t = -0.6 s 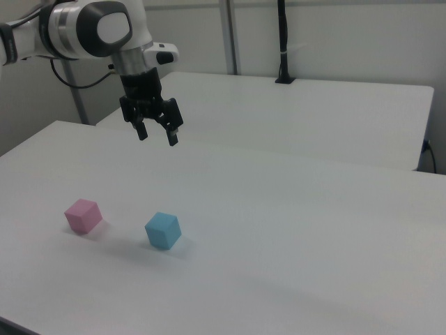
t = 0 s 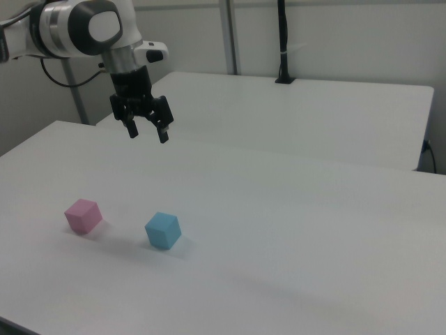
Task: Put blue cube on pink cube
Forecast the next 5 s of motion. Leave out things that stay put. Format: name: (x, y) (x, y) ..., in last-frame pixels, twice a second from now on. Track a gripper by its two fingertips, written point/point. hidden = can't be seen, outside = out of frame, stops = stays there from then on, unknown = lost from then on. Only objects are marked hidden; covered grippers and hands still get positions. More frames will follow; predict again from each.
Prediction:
blue cube: (163, 231) (163, 231) (163, 231) (163, 231) (163, 231) (164, 229) (156, 213) (121, 175) (106, 182) (90, 190) (78, 196)
black robot gripper: (134, 136)/(164, 142) (134, 152)/(165, 158) (134, 168)/(166, 174) (138, 189)/(170, 195) (144, 212)/(176, 220) (149, 221)/(178, 231) (141, 204)/(164, 215) (106, 166)/(128, 177) (90, 174)/(112, 185) (75, 182)/(96, 192) (62, 189)/(85, 198)

